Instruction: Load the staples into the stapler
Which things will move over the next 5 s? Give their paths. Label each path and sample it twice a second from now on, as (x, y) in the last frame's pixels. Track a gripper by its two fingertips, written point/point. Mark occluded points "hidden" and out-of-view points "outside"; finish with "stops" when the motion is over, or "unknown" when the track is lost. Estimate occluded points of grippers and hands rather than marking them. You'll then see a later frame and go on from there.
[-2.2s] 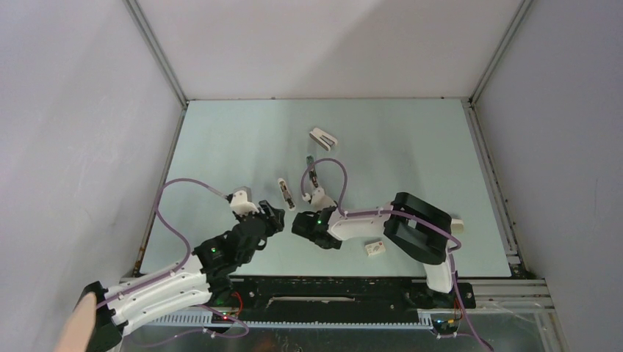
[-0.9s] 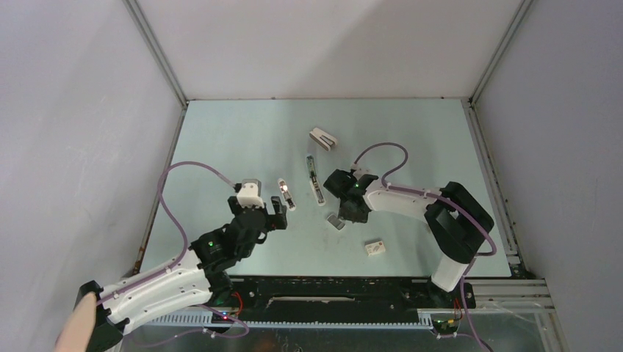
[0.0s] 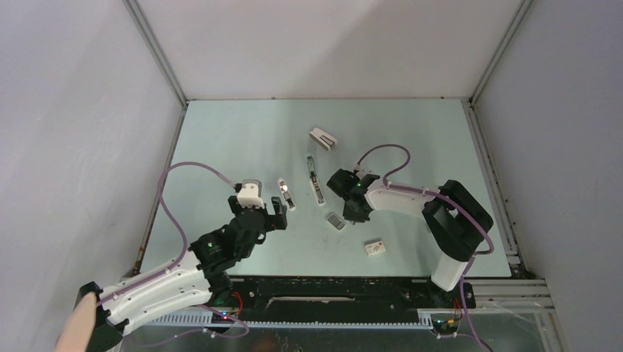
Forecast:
strip of metal staples: (353, 223) hidden (348, 200) (341, 202) (336, 207) (332, 212) (329, 216) (329, 218) (328, 218) (325, 215) hidden
robot's left gripper: (256, 205)/(284, 205) (272, 206)/(298, 208) (301, 198)/(322, 209) (318, 191)/(335, 217) (324, 197)/(336, 219) (329, 204)/(337, 218) (329, 208)/(335, 220) (330, 212)/(334, 223) (329, 214)/(333, 223) (324, 210)/(327, 218) (315, 217)/(320, 223)
robot's right gripper: (353, 219)/(356, 219) (353, 217)/(354, 217) (348, 198)/(350, 198) (342, 200)/(343, 200) (336, 206)/(337, 206) (332, 211)/(333, 210) (330, 215)/(331, 214) (328, 217)/(329, 216) (327, 219)/(327, 218) (330, 215)/(334, 208) (352, 196)/(368, 188)

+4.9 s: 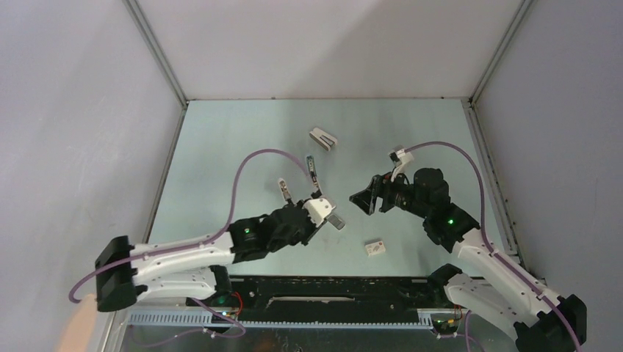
robot's left gripper: (316, 216)/(321, 222) (305, 229)/(310, 235) (304, 227)/(314, 237) (297, 219)/(319, 226) (302, 226)/(318, 219) (304, 229)/(315, 223) (306, 231)/(312, 227) (308, 228)/(309, 227) (291, 211)/(293, 210) (285, 196)/(286, 195) (286, 198)/(288, 197)
robot's right gripper: (351, 197)/(366, 189) (363, 197)/(382, 192) (364, 196)/(383, 191) (365, 195)/(384, 191) (366, 194)/(385, 190) (366, 194)/(385, 190) (366, 195)/(386, 191) (371, 192)/(395, 189) stops

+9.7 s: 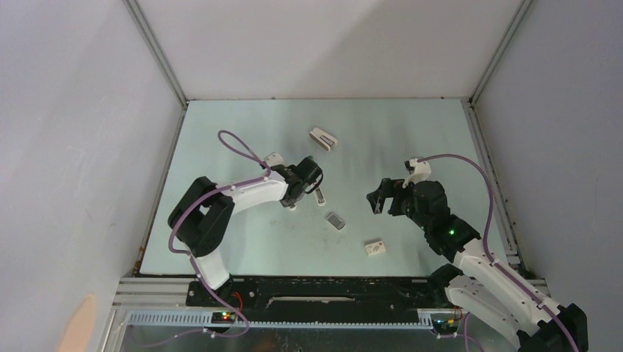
robot's left gripper: (286, 197)/(288, 196) (284, 203)/(290, 199) (283, 195)/(293, 189) (283, 189)/(293, 183) (285, 191)/(295, 186) (287, 193)/(297, 188) (287, 197)/(297, 191) (278, 192)/(291, 183) (250, 206)/(273, 192) (238, 207)/(261, 195) (235, 208)/(258, 196)
robot's right gripper: (369, 195)/(393, 193) (369, 195)/(393, 193) (368, 195)/(393, 193) (368, 195)/(392, 193) (368, 195)/(392, 193) (368, 195)/(392, 193) (367, 195)/(392, 193) (354, 204)/(378, 196) (323, 210)/(346, 197) (289, 212)/(308, 199) (289, 209)/(295, 204)

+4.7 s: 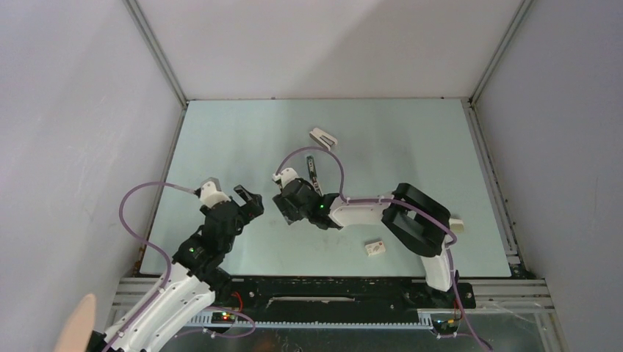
small white stapler: hidden hidden (284, 194) (284, 194) (282, 194) (288, 201) (289, 202) (289, 202) hidden hidden (299, 213)
robot's left gripper: (235, 208)/(258, 196) (235, 208)/(258, 196) (237, 207)/(259, 195) (232, 210)/(253, 196) (237, 210)/(257, 196) (253, 204)/(270, 191) (275, 193)/(284, 186) (284, 191)/(289, 186) (291, 198)/(296, 194) (293, 204)/(298, 200) (270, 204)/(284, 195)
robot's right gripper: (286, 211)/(300, 201) (290, 207)/(292, 205) (298, 215)/(304, 210) (283, 206)/(294, 196) (286, 204)/(291, 199) (294, 215)/(299, 210) (294, 214)/(299, 210) (294, 214)/(299, 210) (295, 214)/(300, 209) (303, 222)/(313, 213) (305, 222)/(320, 210)

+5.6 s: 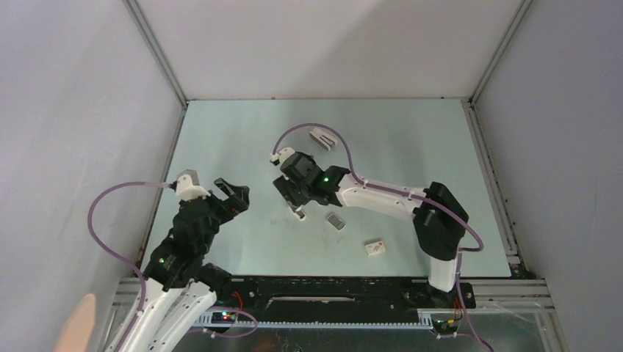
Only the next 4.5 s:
small white stapler: (296, 210) (296, 210) (296, 210) (297, 211) (302, 209) (331, 185) (370, 171) (393, 169) stops
robot's left gripper: (223, 199)/(246, 187) (207, 193)/(237, 187) stops
robot's right gripper: (290, 201)/(303, 190) (292, 207)/(298, 201) (298, 211)/(302, 207) (299, 213)/(302, 209) (304, 211)/(308, 208) (316, 202)/(320, 199) (383, 163)/(388, 163) (386, 169)/(401, 169) (338, 173)/(361, 169) (312, 187)/(330, 182)

